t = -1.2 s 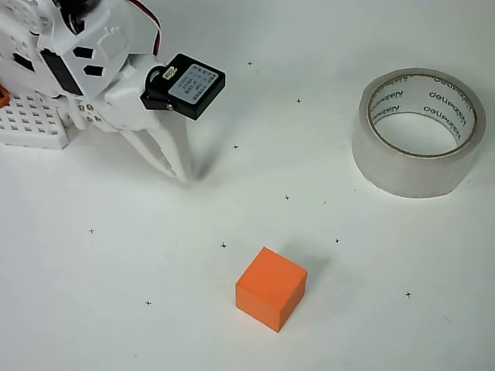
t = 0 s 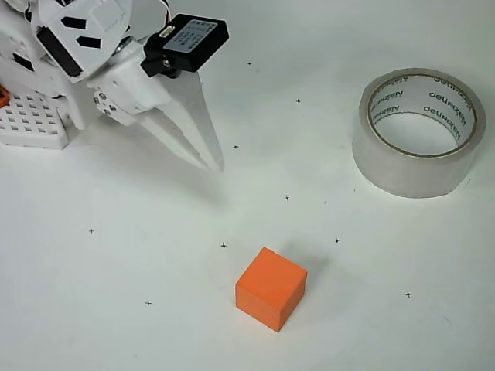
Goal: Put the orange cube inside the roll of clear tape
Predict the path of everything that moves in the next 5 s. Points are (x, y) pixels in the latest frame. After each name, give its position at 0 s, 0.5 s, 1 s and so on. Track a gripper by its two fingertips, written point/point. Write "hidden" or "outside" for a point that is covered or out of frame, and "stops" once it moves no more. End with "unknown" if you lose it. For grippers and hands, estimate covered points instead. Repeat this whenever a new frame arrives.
orange cube: (271, 288) (271, 288) (271, 288) (271, 288) (271, 288) (271, 288) (271, 288) (271, 288) (272, 289) (276, 290) (284, 279)
white robot gripper: (208, 169)/(221, 172) (211, 171)/(233, 176) (214, 182)/(248, 190) (218, 193)/(263, 199) (224, 221)/(271, 228) (227, 236)/(285, 247) (229, 254)/(294, 267) (232, 271)/(303, 286) (236, 283)/(308, 298) (243, 286)/(310, 299) (255, 276)/(317, 287)

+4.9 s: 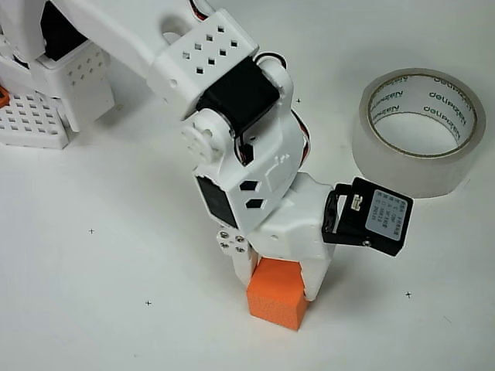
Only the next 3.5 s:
orange cube: (278, 291) (309, 228) (346, 161) (375, 111) (413, 66) (413, 69) (414, 84) (416, 136)
white robot gripper: (249, 288)/(311, 300) (277, 230)/(341, 235) (316, 169)/(379, 162) (347, 124)/(407, 109) (385, 85)/(445, 59) (386, 87)/(443, 65) (383, 90)/(445, 67) (367, 96)/(449, 66)

